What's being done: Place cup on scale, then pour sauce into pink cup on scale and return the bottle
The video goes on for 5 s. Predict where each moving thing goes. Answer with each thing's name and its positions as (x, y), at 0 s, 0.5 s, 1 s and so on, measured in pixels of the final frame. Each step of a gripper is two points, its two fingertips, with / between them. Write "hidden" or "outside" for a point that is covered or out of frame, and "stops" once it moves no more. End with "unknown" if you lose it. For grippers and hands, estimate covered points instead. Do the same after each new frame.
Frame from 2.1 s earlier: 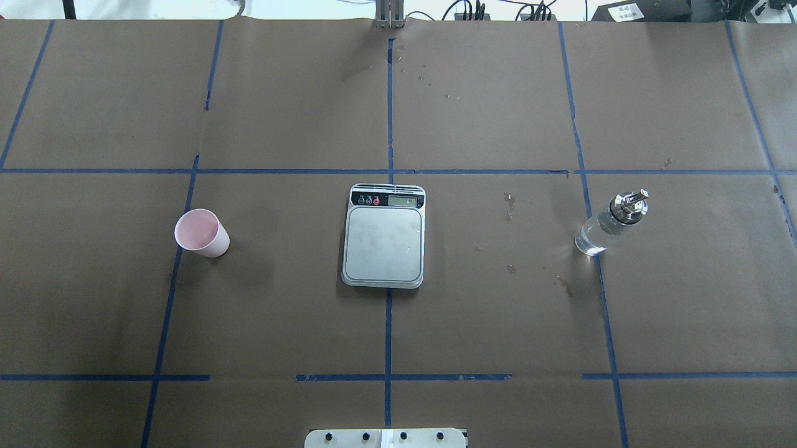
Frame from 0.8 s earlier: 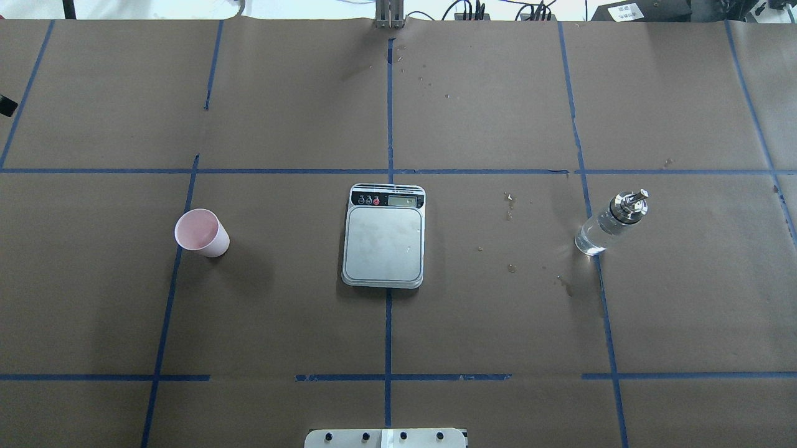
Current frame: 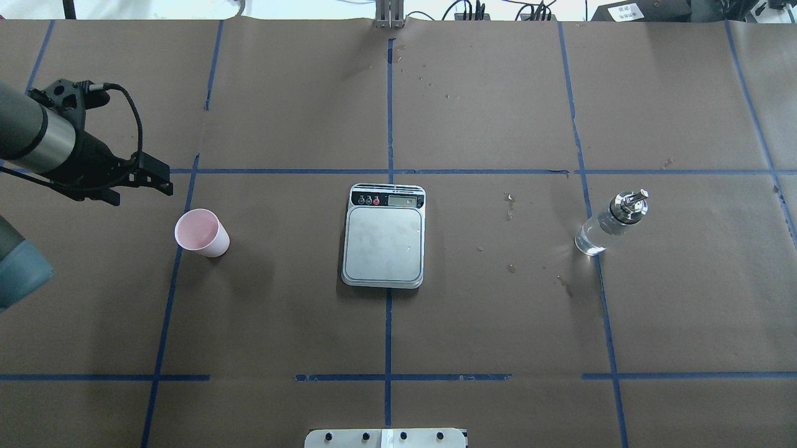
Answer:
pink cup: (202, 233) (202, 233) (202, 233) (203, 232) (204, 232) (216, 221) (276, 200) (352, 212) (371, 219) (377, 225) (379, 227)
robot's left gripper: (122, 199)/(171, 191) (142, 229)/(190, 219) (153, 239)/(200, 230) (165, 240)/(203, 233) (187, 237)/(188, 237) (192, 231)/(194, 231) (255, 209)/(257, 208) (337, 222)/(338, 221) (354, 231)/(355, 230) (360, 235)/(361, 234) (349, 240)/(372, 230)

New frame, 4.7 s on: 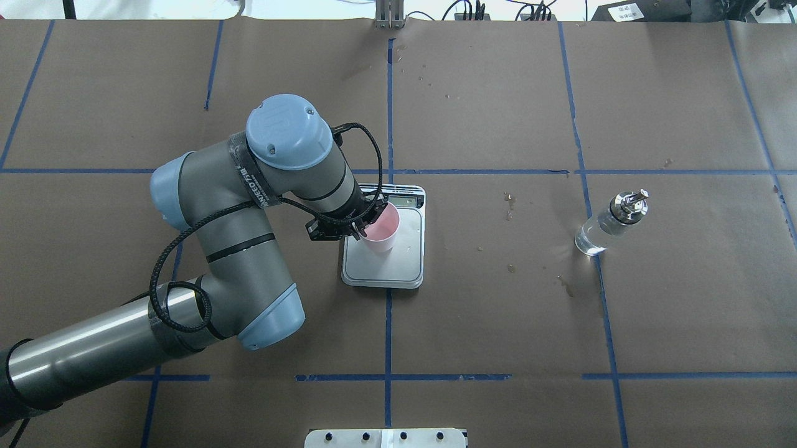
robot's left gripper: (360, 236)/(362, 235) (337, 242)/(376, 224) (258, 192)/(316, 173) (175, 141)/(238, 125) (59, 91)/(127, 92) outside/(20, 83) outside outside stops
robot's right gripper: outside outside outside (742, 149)/(796, 152) (642, 192)/(698, 199) (634, 241)/(689, 243) (625, 243)/(677, 243) (600, 236)/(650, 236) (588, 235)/(636, 235) (585, 236)/(633, 235) (578, 236)/(625, 235)

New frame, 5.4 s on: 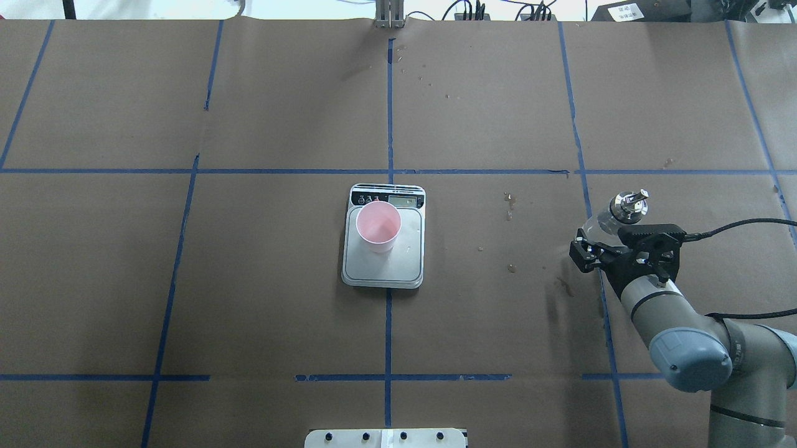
clear glass bottle with metal spout: (609, 224) (609, 224) (609, 224) (609, 224) (608, 220) (605, 213) (590, 202) (562, 189) (530, 169) (506, 156) (487, 162)
robot's right gripper: (578, 233)/(625, 231) (580, 227)/(627, 226) (578, 226)/(626, 225) (579, 225)/(626, 224) (585, 221)/(618, 220) (580, 213)/(614, 211) (576, 202)/(613, 193) (533, 188)/(568, 171) (507, 169)/(542, 147) (495, 159)/(527, 137) (480, 166)/(506, 146)

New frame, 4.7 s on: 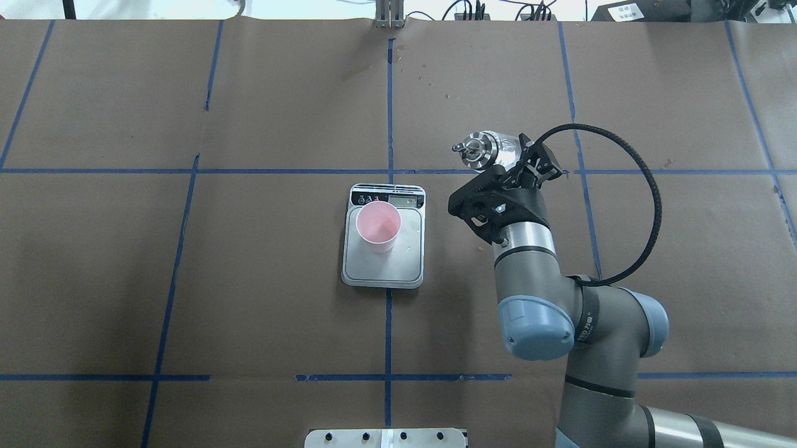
clear glass bottle with metal spout: (501, 156) (480, 166) (473, 169) (467, 170) (465, 165) (464, 158) (464, 152) (465, 151) (465, 157) (462, 162) (459, 167)
robot's right gripper: (490, 161)/(521, 139) (475, 169)/(499, 148) (467, 175)/(484, 155) (471, 171)/(479, 150) (472, 165)/(472, 144) (473, 154)/(465, 133) (477, 148)/(464, 128) (476, 148)/(467, 128) (474, 153)/(474, 133) (466, 161)/(475, 140) (458, 166)/(476, 146)

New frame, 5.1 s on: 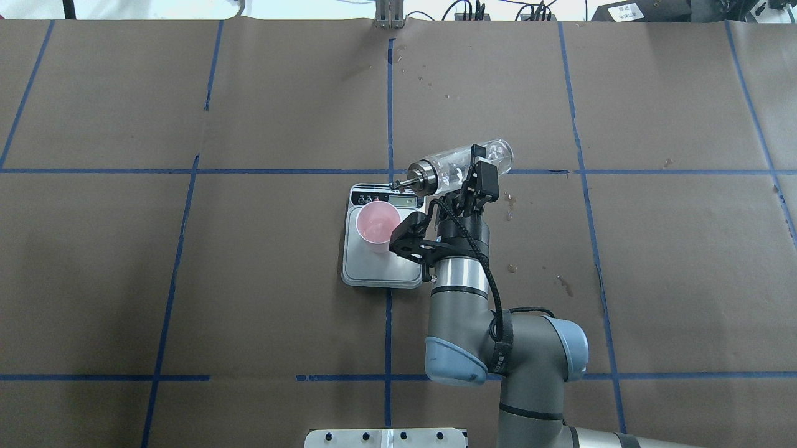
clear glass bottle with metal spout: (458, 168) (473, 168) (490, 168) (535, 166) (580, 164) (614, 178) (621, 192) (616, 202) (608, 207) stops
robot's right gripper: (457, 166)/(476, 147) (457, 167)/(488, 149) (469, 163)/(508, 151) (506, 163)/(545, 159) (557, 168)/(595, 168) (587, 176)/(623, 182) (596, 190)/(628, 197) (590, 200)/(623, 204) (583, 206)/(616, 210) stops

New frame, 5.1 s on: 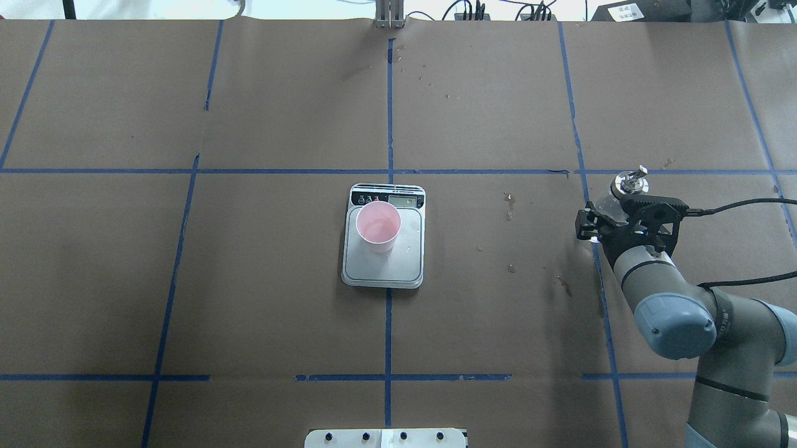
robot's right gripper: (587, 206)/(620, 210) (588, 206)/(622, 210) (588, 206)/(621, 210) (585, 206)/(627, 211) (582, 207)/(630, 212) (587, 216)/(635, 221) (591, 232)/(641, 236) (592, 258)/(646, 262) (599, 282)/(660, 289) (637, 216)/(706, 219) (723, 152)/(791, 142)

